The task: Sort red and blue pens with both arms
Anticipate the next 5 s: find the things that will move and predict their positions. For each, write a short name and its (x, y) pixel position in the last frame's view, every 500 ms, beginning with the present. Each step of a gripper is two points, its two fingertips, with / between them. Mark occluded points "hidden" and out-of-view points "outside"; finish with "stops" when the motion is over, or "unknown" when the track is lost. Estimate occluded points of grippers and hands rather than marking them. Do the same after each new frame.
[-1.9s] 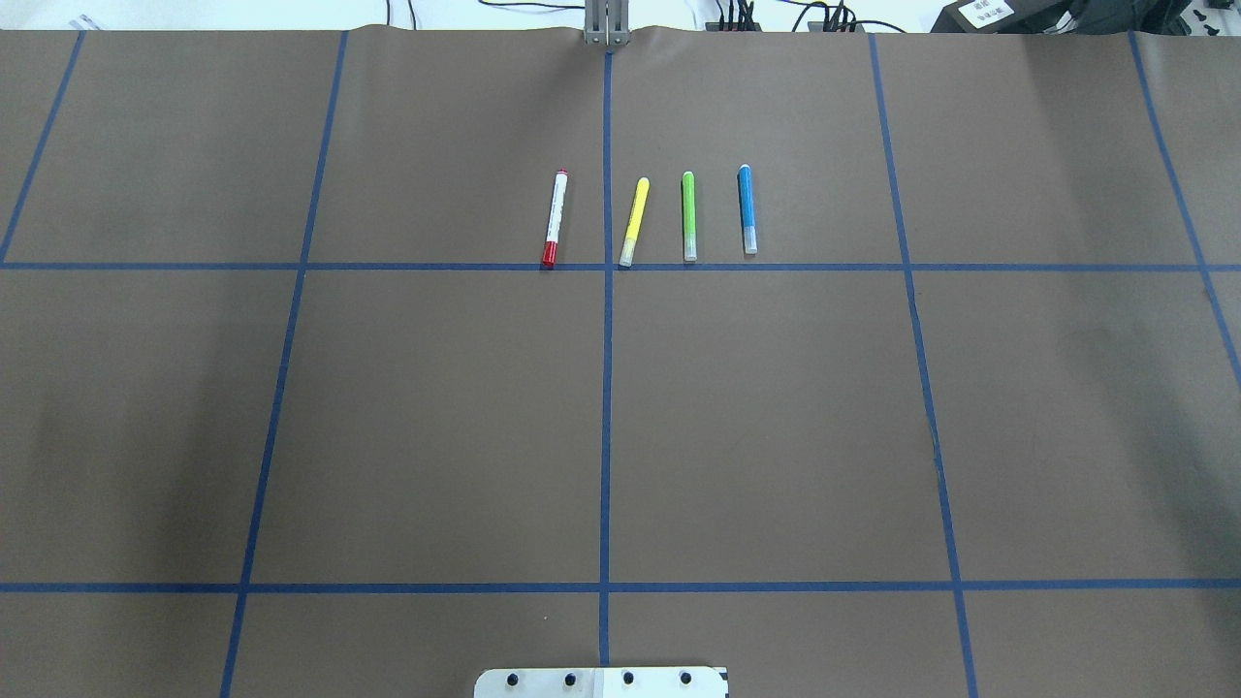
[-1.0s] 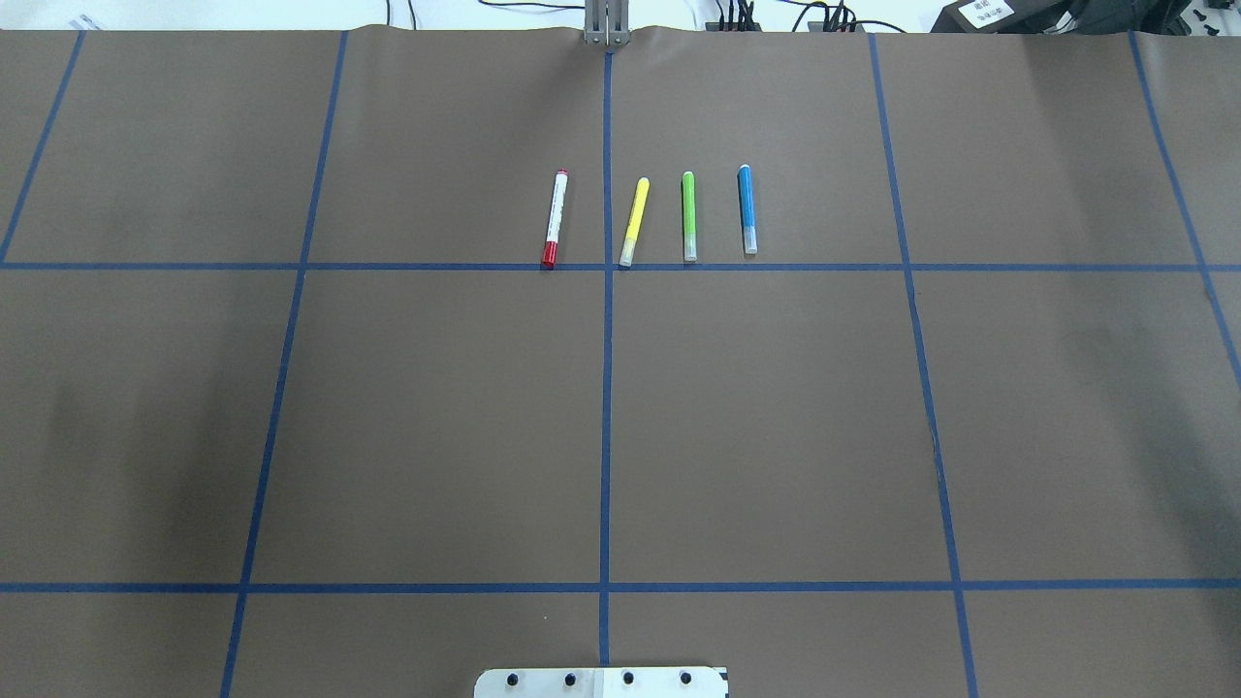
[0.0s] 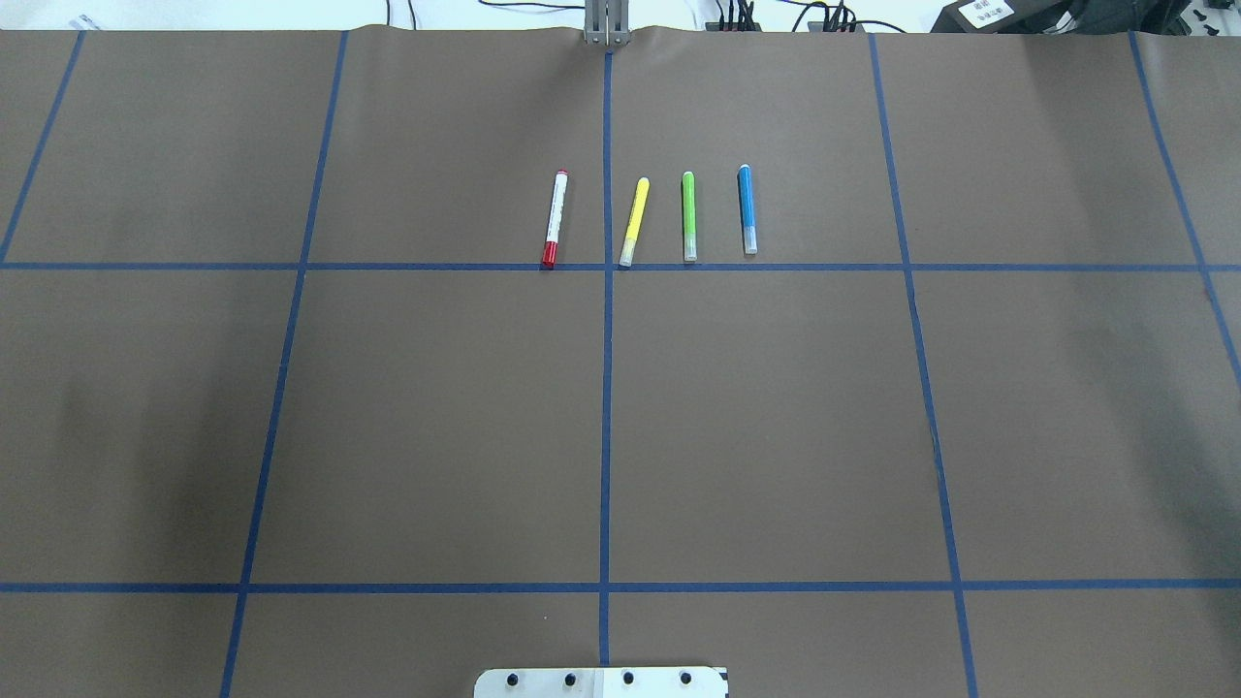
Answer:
robot's right gripper: outside outside outside outside (1201, 308)/outside (1118, 284)/(1181, 277) (973, 271)/(1037, 267) (824, 264)/(891, 258) (753, 231)/(819, 231) (734, 230)/(799, 237) (726, 227)/(787, 238)

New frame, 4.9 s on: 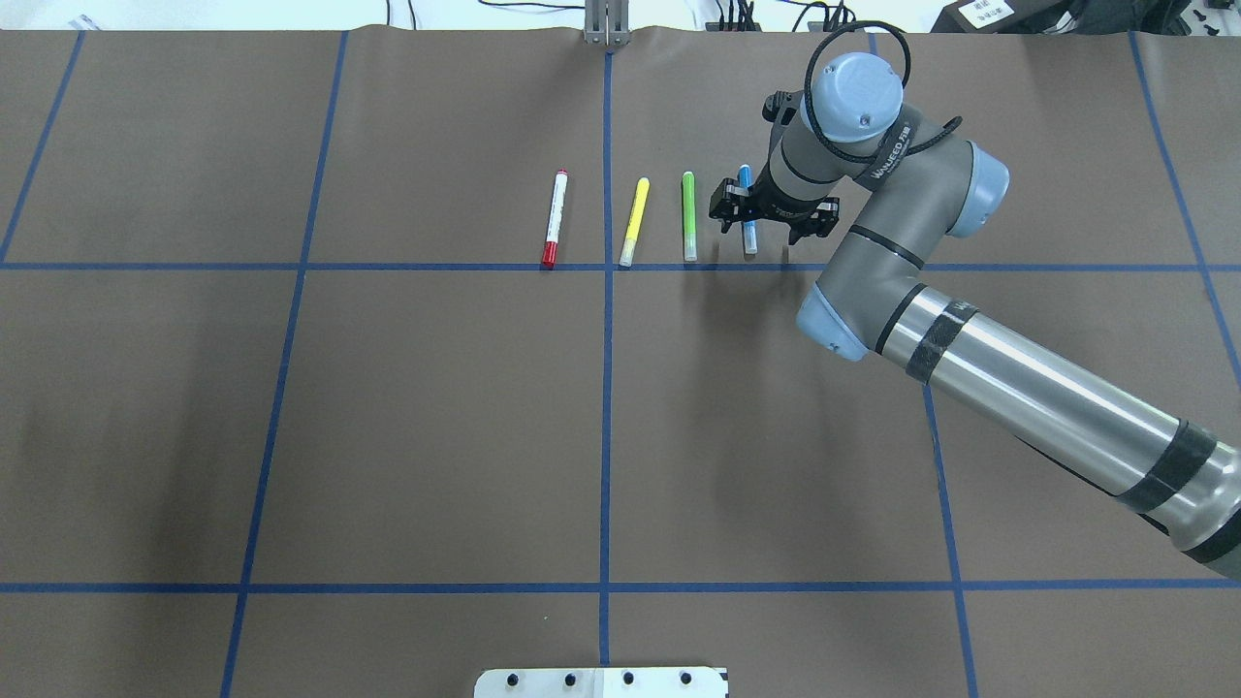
blue pen: (747, 209) (747, 209) (747, 209) (749, 209) (775, 204) (805, 201) (877, 211) (951, 224) (1026, 238) (1063, 252) (1076, 263)
robot's left gripper: outside outside outside outside outside (27, 237)/(93, 238) (160, 215)/(221, 219) (297, 220)/(358, 223) (419, 227)/(478, 230) (492, 225)/(545, 231) (522, 239)/(568, 246)
robot's right gripper: (728, 228)/(790, 239) (721, 227)/(774, 236) (727, 232)/(763, 238) (740, 234)/(751, 236) (745, 220)/(757, 222) (794, 227)/(806, 230) (866, 236)/(879, 240) (944, 248)/(956, 253) (1020, 263)/(1032, 269) (1056, 272)/(1068, 278) (1069, 287)/(1081, 294)

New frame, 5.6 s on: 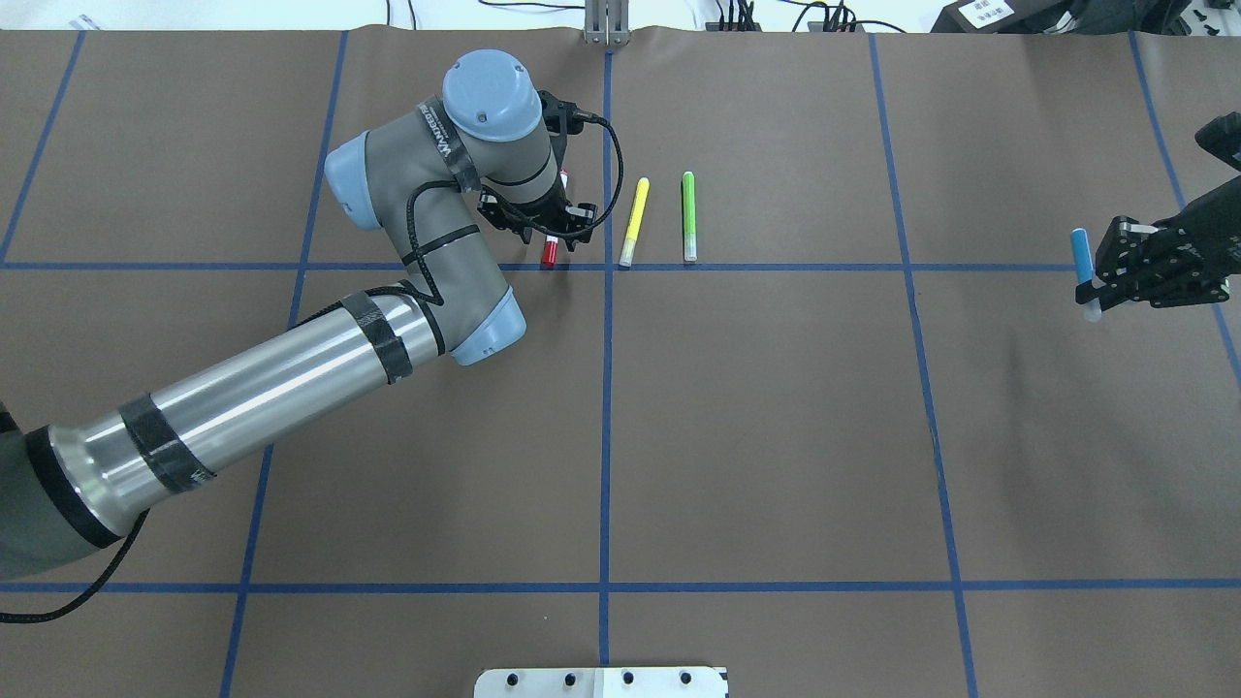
blue pen: (1086, 275) (1086, 275) (1086, 275) (1089, 278) (1097, 285) (1127, 316) (1157, 347) (1171, 351) stops
white pen with red cap: (555, 219) (555, 219) (551, 219) (510, 220) (452, 225) (317, 245) (181, 264) (30, 304) hidden hidden hidden
robot's left gripper: (536, 247)/(577, 255) (539, 253)/(576, 260) (545, 260)/(569, 264) (547, 252)/(559, 253) (445, 271)/(456, 270) (309, 299)/(320, 298) (188, 303)/(198, 298) (41, 344)/(50, 336) outside outside outside
robot's right gripper: (1078, 297)/(1090, 304) (1078, 298)/(1091, 305) (1078, 299)/(1091, 305) (1079, 298)/(1091, 304) (1090, 305)/(1102, 312) (1140, 353)/(1151, 360) (1162, 377)/(1173, 385) (1168, 375)/(1179, 383) stops

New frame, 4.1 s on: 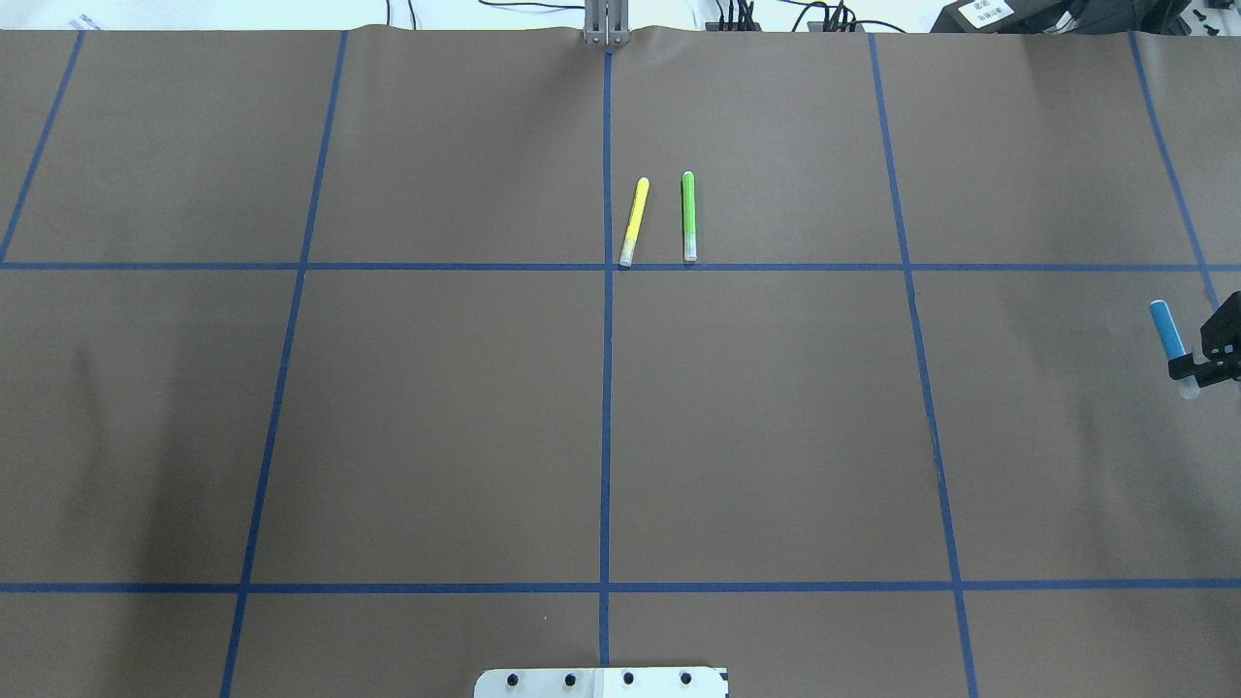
blue pen: (1173, 349) (1174, 347) (1175, 345) (1176, 344) (1179, 347) (1185, 358) (1192, 368) stops
robot's right gripper: (1172, 372)/(1182, 380) (1172, 372)/(1183, 379) (1171, 369)/(1182, 376) (1171, 367)/(1182, 374) (1174, 370)/(1185, 377) (1181, 381)/(1193, 389) (1189, 392)/(1200, 400) stops

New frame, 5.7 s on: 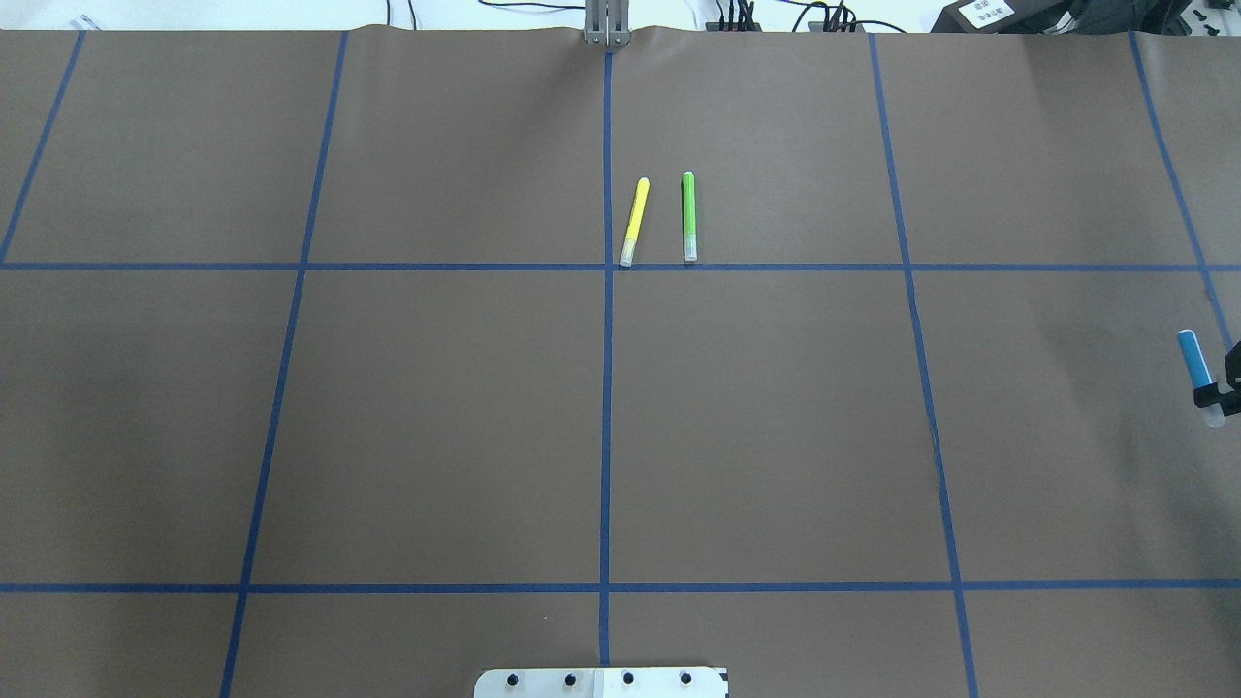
blue pen: (1200, 378) (1234, 396) hidden hidden hidden hidden hidden hidden hidden hidden hidden
robot's right gripper: (1197, 400)/(1209, 408) outside outside outside outside outside outside outside outside outside outside

